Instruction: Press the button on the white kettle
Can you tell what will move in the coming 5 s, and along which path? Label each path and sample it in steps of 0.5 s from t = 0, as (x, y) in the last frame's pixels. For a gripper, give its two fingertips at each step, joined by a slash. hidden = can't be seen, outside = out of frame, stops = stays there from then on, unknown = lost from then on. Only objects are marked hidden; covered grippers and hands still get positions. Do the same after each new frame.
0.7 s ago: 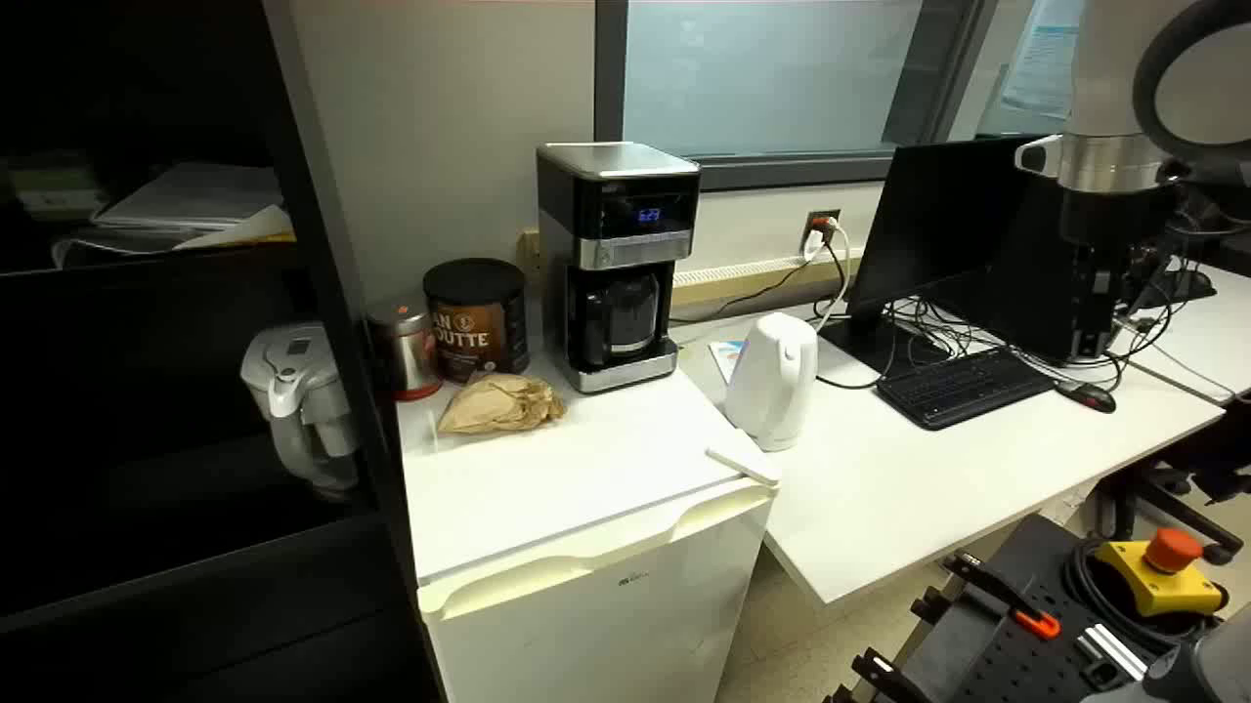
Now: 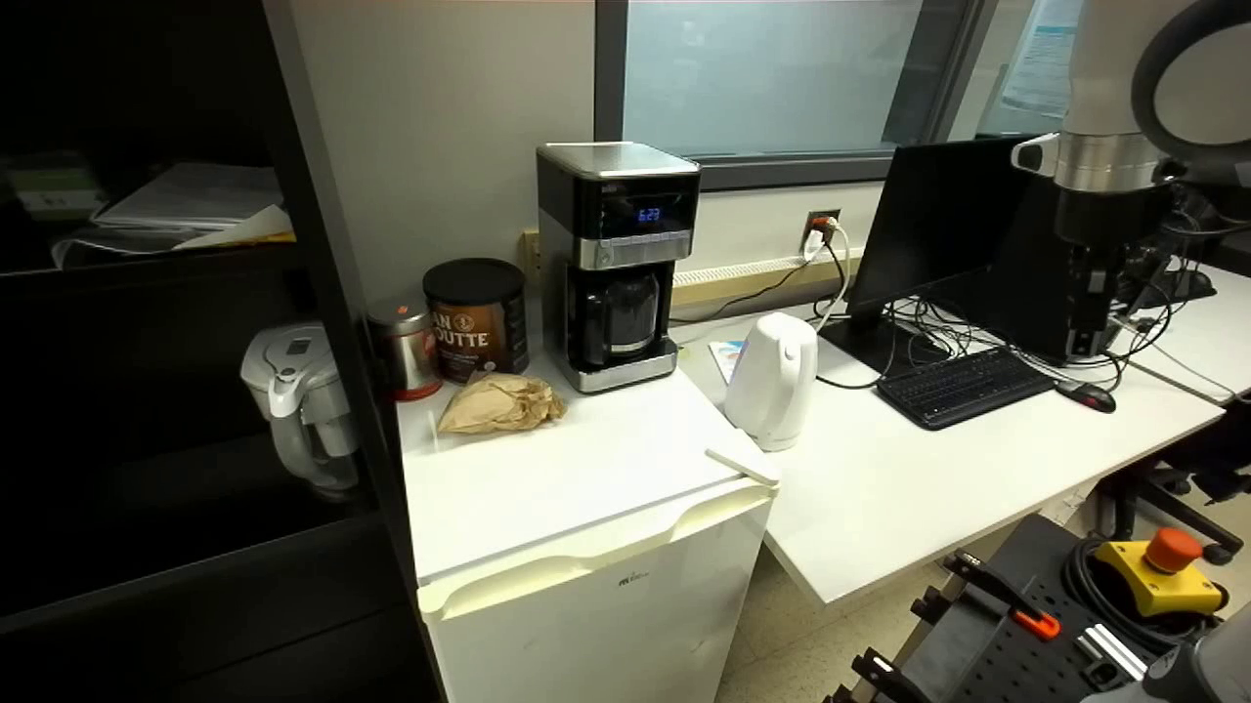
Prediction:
gripper: (1086, 306)/(1079, 350) (1024, 289)/(1015, 332) (945, 286)/(936, 319) (876, 298)/(873, 306) (836, 315)/(835, 316) (816, 327)/(816, 327) (796, 335)/(796, 335) (792, 343)/(792, 344) (791, 346)/(791, 347) stops

